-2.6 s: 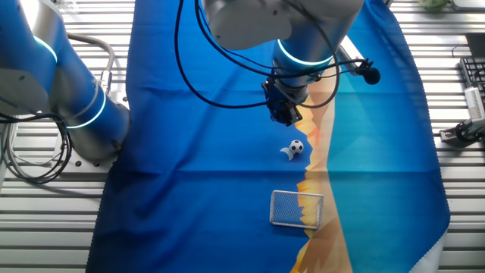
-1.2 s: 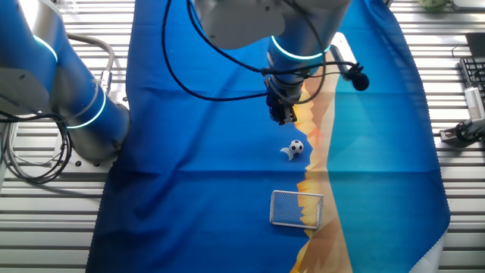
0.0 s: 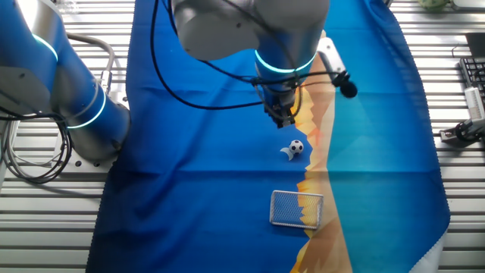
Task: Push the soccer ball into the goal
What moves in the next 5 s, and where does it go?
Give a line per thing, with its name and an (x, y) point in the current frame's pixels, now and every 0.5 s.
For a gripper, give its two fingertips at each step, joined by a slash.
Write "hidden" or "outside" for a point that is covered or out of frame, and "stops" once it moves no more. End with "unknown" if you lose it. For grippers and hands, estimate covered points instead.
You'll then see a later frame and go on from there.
gripper: (276, 119)/(276, 119) (276, 119)/(276, 119) (276, 119)/(276, 119) (276, 119)/(276, 119) (276, 119)/(276, 119) (276, 119)/(276, 119) (285, 123)/(285, 123) (291, 124)/(291, 124) (293, 127)/(293, 127) stops

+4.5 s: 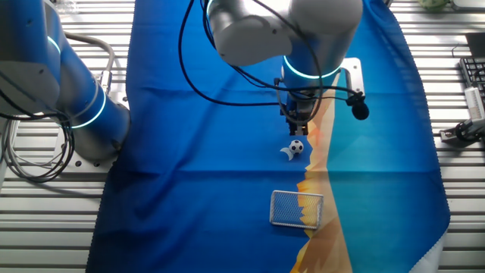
small black-and-white soccer ball: (296, 147) (296, 147) (296, 147) (296, 147) (296, 147) (296, 147) (296, 149) (298, 157) (300, 164) (301, 161) (302, 159)
gripper: (294, 128)/(294, 128) (294, 128)/(294, 128) (292, 128)/(292, 128) (290, 130)/(290, 130) (293, 131)/(293, 131) (299, 133)/(299, 133) (298, 136)/(298, 136) (296, 145)/(296, 145) (299, 150)/(299, 150) (301, 148)/(301, 148) (306, 147)/(306, 147)

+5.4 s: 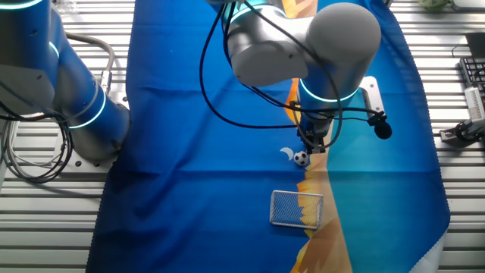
small black-and-white soccer ball: (302, 159) (302, 159) (302, 159) (302, 159) (302, 166) (307, 164) (317, 154) (321, 149) stops
gripper: (308, 145)/(308, 145) (307, 145)/(307, 145) (301, 144)/(301, 144) (302, 145)/(302, 145) (296, 159)/(296, 159) (296, 164)/(296, 164) (299, 157)/(299, 157) (303, 137)/(303, 137) (321, 128)/(321, 128) (334, 127)/(334, 127) (334, 131)/(334, 131)

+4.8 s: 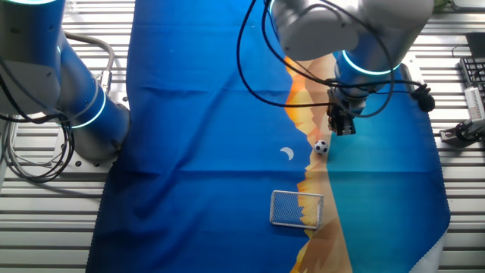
small black-and-white soccer ball: (321, 147) (321, 147) (321, 147) (321, 147) (321, 147) (316, 147) (293, 147) (283, 147) (279, 147) stops
gripper: (333, 129)/(333, 129) (334, 135)/(334, 135) (339, 136)/(339, 136) (338, 141)/(338, 141) (339, 147)/(339, 147) (330, 149)/(330, 149) (332, 148)/(332, 148) (333, 143)/(333, 143) (323, 144)/(323, 144) (314, 138)/(314, 138) (286, 138)/(286, 138)

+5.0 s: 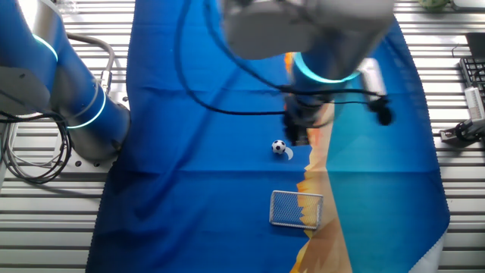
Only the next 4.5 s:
small black-and-white soccer ball: (279, 147) (279, 147) (279, 147) (279, 147) (279, 147) (279, 147) (286, 147) (291, 147) stops
gripper: (286, 138)/(286, 138) (262, 136)/(262, 136) (258, 137)/(258, 137) (259, 141)/(259, 141) (260, 143)/(260, 143) (266, 146)/(266, 146) (275, 149)/(275, 149) (267, 149)/(267, 149) (270, 143)/(270, 143) (280, 132)/(280, 132)

